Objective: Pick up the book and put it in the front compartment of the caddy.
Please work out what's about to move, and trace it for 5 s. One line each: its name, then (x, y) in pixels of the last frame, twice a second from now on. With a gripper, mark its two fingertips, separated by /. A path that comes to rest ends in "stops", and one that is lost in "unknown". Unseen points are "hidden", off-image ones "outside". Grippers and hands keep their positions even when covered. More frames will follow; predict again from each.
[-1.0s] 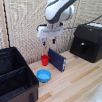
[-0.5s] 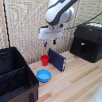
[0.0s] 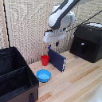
dark blue book: (57, 60) (57, 60) (57, 60) (58, 60) (58, 58) (59, 53) (61, 43) (62, 34) (58, 28) (51, 28) (43, 29)
gripper: (57, 46)/(51, 48) (59, 51)/(52, 53) (59, 56)/(53, 57) (59, 56)/(55, 57) (58, 56)/(57, 56) (60, 49)/(57, 49) (62, 38)/(60, 38) (65, 29)/(62, 29) (62, 24)/(59, 24) (55, 24)/(52, 23) (48, 25)/(45, 24)

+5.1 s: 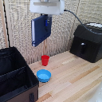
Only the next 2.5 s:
dark blue book: (42, 30) (33, 34) (24, 41) (15, 52) (9, 67) (10, 77)
gripper: (46, 25)/(44, 25) (39, 28)/(36, 28) (31, 34)/(28, 33) (22, 43)/(20, 42) (14, 57)/(12, 55) (17, 67)/(15, 66)

